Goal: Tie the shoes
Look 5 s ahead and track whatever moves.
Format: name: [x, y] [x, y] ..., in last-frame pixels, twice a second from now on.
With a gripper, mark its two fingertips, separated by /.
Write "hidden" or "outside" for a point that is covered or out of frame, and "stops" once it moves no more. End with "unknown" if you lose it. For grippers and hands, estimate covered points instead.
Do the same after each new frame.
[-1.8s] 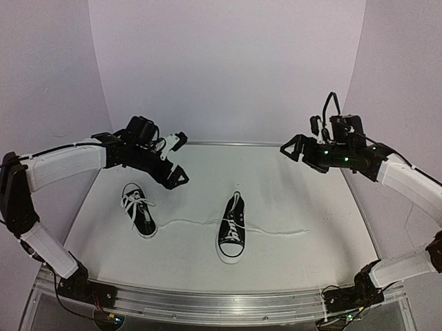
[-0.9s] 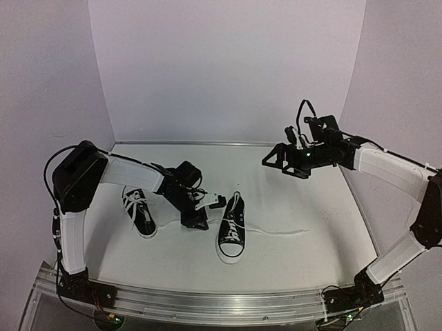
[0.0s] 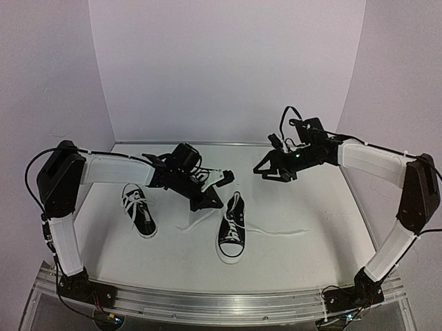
left gripper: [222, 208]/[223, 206] [228, 204]/[230, 202] [229, 205]/[230, 202] [230, 209]/[232, 204] [231, 212]/[234, 207] [234, 216]/[235, 211] stops
right gripper: [253, 171]/[262, 177] [231, 195]/[242, 200] [230, 199]/[234, 202] [232, 202]/[235, 204] [235, 203]/[238, 205] [237, 202]/[241, 206] [242, 203]/[246, 208] [259, 213]/[270, 219] [277, 224]/[295, 229] [282, 225]/[293, 229] [271, 207]/[273, 209]

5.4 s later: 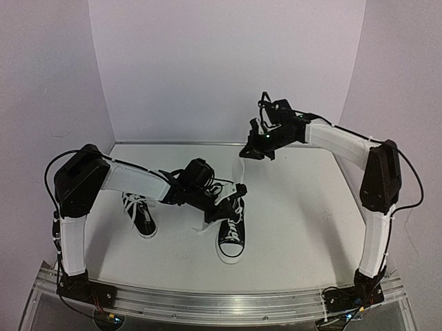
white shoelace: [231, 214] [221, 220] [220, 221] [220, 221] [220, 221] [220, 221] [220, 221] [220, 221] [220, 221] [220, 220] [218, 217]
left gripper: [235, 217]/[236, 214] [237, 222]/[237, 220] [235, 222]/[235, 220] [235, 221]/[235, 219] [235, 221]/[235, 219] [233, 222]/[234, 218] [225, 218]/[226, 210] [206, 209]/[206, 200] [203, 212]/[203, 205] [203, 207]/[204, 204] [194, 197]/[195, 193]
right gripper: [239, 154]/[241, 157] [213, 177]/[219, 181] [224, 180]/[236, 189] [234, 210]/[242, 219] [230, 212]/[238, 219] [231, 214]/[238, 220] [234, 214]/[236, 217] [235, 213]/[236, 216] [235, 213]/[236, 216] [235, 213]/[236, 216] [234, 210]/[236, 212]

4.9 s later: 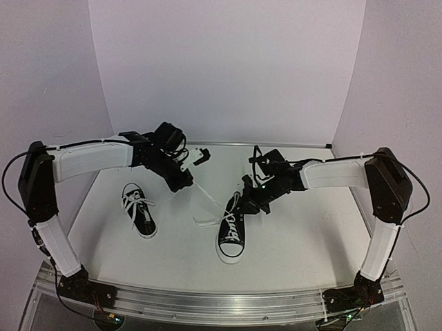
white shoelace: [218, 214] [218, 228] [228, 232] [232, 231] stops
left gripper: [192, 184]/[193, 181] [200, 246]/[201, 243] [253, 242]/[254, 239] [247, 226]/[248, 223] [214, 208]/[215, 205] [205, 202]/[205, 198] [211, 205]/[210, 201] [219, 210]/[215, 204] [218, 212]/[216, 207] [215, 221]/[212, 214] [216, 219]/[212, 205]
right gripper: [235, 210]/[236, 213] [233, 207]/[234, 210] [228, 205]/[230, 207] [219, 207]/[223, 210] [209, 213]/[216, 217] [203, 204]/[214, 210] [216, 202]/[227, 208] [230, 201]/[241, 206] [231, 198]/[239, 201] [232, 200]/[240, 203] [229, 207]/[237, 209]

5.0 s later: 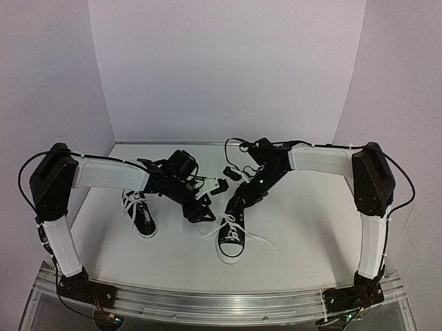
left gripper: [215, 219]/[211, 205] [217, 221]/[215, 208] [218, 219]/[217, 210] [217, 219]/[217, 216] [215, 219]/[216, 217] [216, 220]/[216, 218] [231, 224]/[232, 221] [235, 226]/[235, 224] [233, 227]/[233, 224] [231, 221]/[232, 218] [230, 214]/[231, 211]
right gripper: [229, 206]/[238, 209] [225, 212]/[233, 215] [225, 214]/[229, 218] [228, 215]/[230, 217] [233, 214]/[235, 216] [239, 211]/[241, 213] stops

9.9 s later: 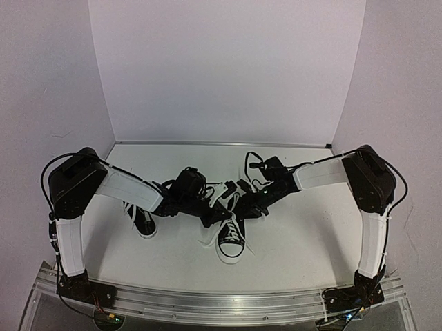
left gripper: [231, 217]/[231, 214] [231, 219]/[231, 216] [230, 219]/[230, 216] [230, 219]/[230, 217] [231, 219]/[231, 216] [224, 220]/[224, 213] [219, 216]/[219, 212] [224, 220]/[223, 212] [232, 216]/[230, 208] [230, 220]/[229, 212] [229, 219]/[229, 215]

